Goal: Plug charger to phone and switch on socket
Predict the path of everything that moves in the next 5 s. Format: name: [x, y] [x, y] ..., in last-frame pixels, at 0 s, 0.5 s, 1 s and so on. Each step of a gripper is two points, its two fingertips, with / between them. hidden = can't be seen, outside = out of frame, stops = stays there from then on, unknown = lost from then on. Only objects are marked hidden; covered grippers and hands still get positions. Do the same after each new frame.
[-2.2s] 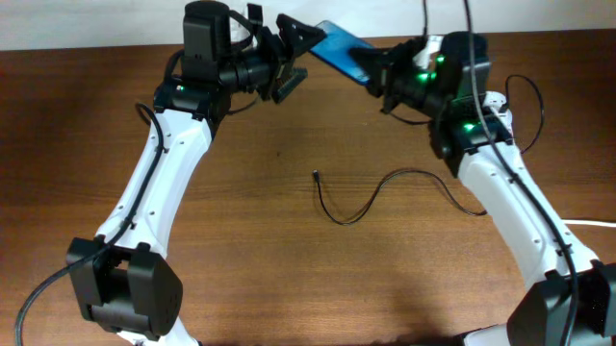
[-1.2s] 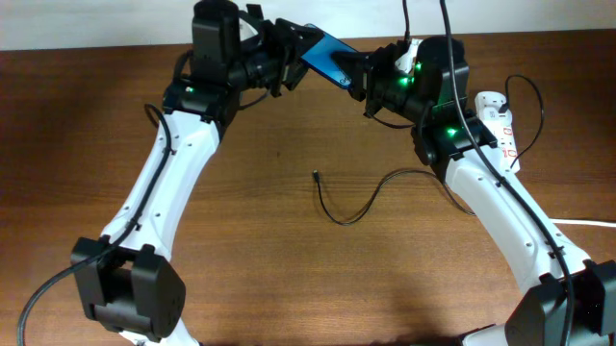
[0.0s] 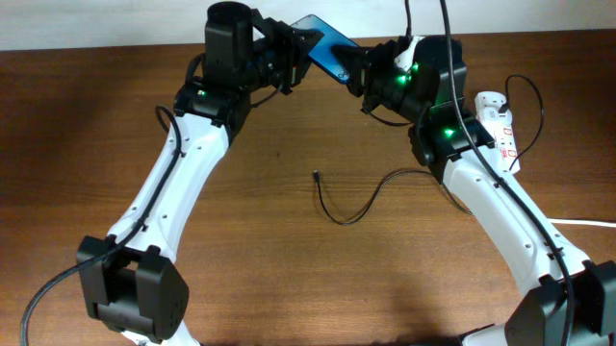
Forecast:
blue-screen smartphone: [324, 49] [319, 53] [313, 58] [292, 74] [272, 97] [269, 103] [237, 98] [207, 94] [206, 94] [206, 94] [218, 95]
robot's left gripper: [318, 41]/[319, 35] [317, 37]/[318, 35] [305, 47]/[306, 46] [275, 63]/[276, 62] [270, 81]/[270, 80] [272, 89]/[273, 88] [238, 82]/[238, 82] [207, 80]/[207, 79] [207, 80]/[207, 79] [207, 80]/[207, 79] [220, 80]/[220, 80]
robot's right gripper: [333, 53]/[333, 54] [328, 51]/[328, 63] [376, 26]/[383, 65] [382, 99]/[406, 114] [339, 149]/[356, 152] [330, 170]/[340, 171] [322, 172]/[331, 172] [315, 186]/[323, 187] [311, 189]/[319, 189] [312, 187]/[314, 187] [324, 170]/[324, 170]

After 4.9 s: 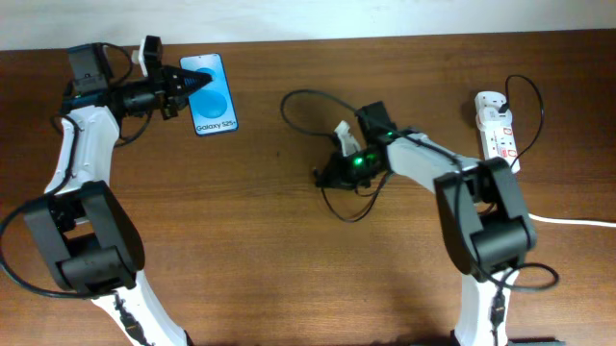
blue-screen smartphone: [209, 94] [255, 98] [274, 70] [285, 48] [301, 46] [307, 50] [308, 53] [312, 54] stops
black charging cable: [439, 177] [452, 171] [445, 169] [429, 168] [424, 163] stops
robot's left gripper: [212, 80]/[211, 79] [259, 82]/[259, 82] [277, 54]/[277, 54] [287, 30]/[287, 29] [299, 23]/[299, 22] [310, 36]/[310, 35] [310, 37]/[310, 36] [315, 39]/[315, 38] [317, 39]/[317, 39] stops
robot's right gripper: [319, 183]/[319, 183] [360, 148]/[360, 148] [351, 144]/[351, 144] [321, 142]/[321, 142] [314, 129]/[314, 129] [305, 130]/[306, 130] [319, 125]/[319, 125] stops

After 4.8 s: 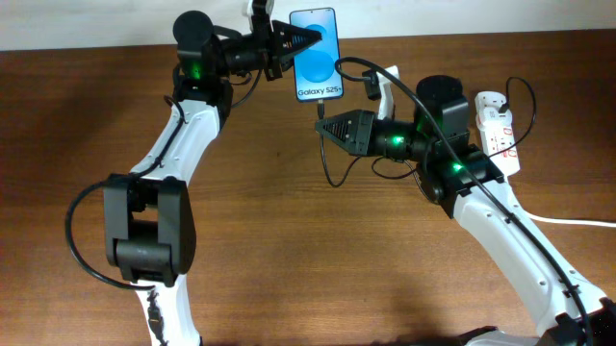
blue-screen smartphone: [317, 55] [317, 55] [318, 54] [320, 53] [325, 63] [320, 86] [306, 113] [294, 135] [288, 144] [283, 147] [278, 153]
black charging cable: [426, 161] [426, 161] [427, 162] [428, 162] [425, 169] [423, 180] [422, 193] [420, 200] [417, 200] stops
robot's left gripper: [320, 39]/[320, 38] [320, 39]/[320, 38] [322, 39]/[322, 38] [323, 38]/[323, 37] [331, 49]/[331, 49] [326, 58]/[326, 58] [312, 97]/[313, 96] [296, 121]/[296, 121] [289, 132]/[290, 132] [285, 135]/[286, 135] [276, 145]/[277, 145]
robot's right gripper: [319, 125]/[319, 125] [320, 123]/[320, 123] [323, 120]/[323, 120] [327, 119]/[327, 119] [334, 110]/[340, 112] [341, 107]/[347, 109] [358, 109]/[366, 113] [358, 114]/[366, 117] stops

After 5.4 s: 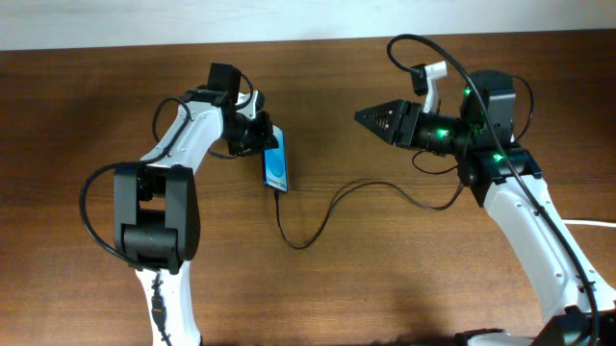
robot's left gripper: [275, 146]/[278, 145] [268, 148]/[280, 144] [256, 153]/[276, 146] [252, 153]/[272, 147] [226, 127]/[258, 118] [192, 65]/[241, 58] [192, 71]/[241, 65] stops
robot's right gripper: [357, 115]/[366, 119] [357, 115]/[366, 119] [357, 115]/[366, 119] [357, 115]/[366, 119] [357, 116]/[366, 119] [387, 108]/[410, 112] [490, 80]/[521, 90] [553, 98]/[584, 115] [587, 104]/[614, 125] [570, 116]/[592, 136] [546, 126]/[570, 147]

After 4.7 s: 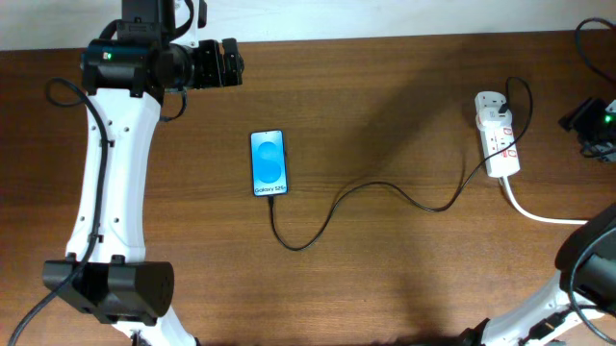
robot's right gripper: [562, 122]/[583, 141] [529, 125]/[556, 144] [512, 127]/[540, 143] [513, 127]/[542, 142] [511, 127]/[540, 143] [509, 129]/[538, 144] [507, 129]/[537, 144] [505, 133]/[535, 147] [510, 135]/[544, 155] [599, 75]/outside [554, 71]/[614, 87]

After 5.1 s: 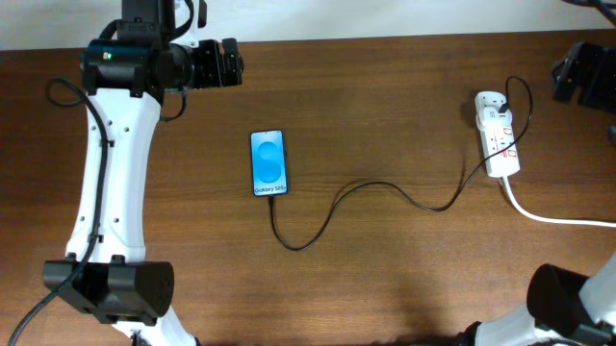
robot's left gripper: [192, 72]/[241, 65] [192, 72]/[241, 65] [192, 72]/[241, 65] [192, 72]/[241, 65] [192, 72]/[241, 65] [192, 72]/[241, 65] [192, 72]/[241, 65] [191, 80]/[240, 73] [164, 80]/[219, 82] [149, 163]/[204, 167] [155, 204]/[209, 207]
robot's right gripper: [551, 73]/[614, 89] [558, 126]/outside [559, 180]/outside [501, 159]/[573, 160] [454, 194]/[512, 191] [432, 210]/[483, 204] stops

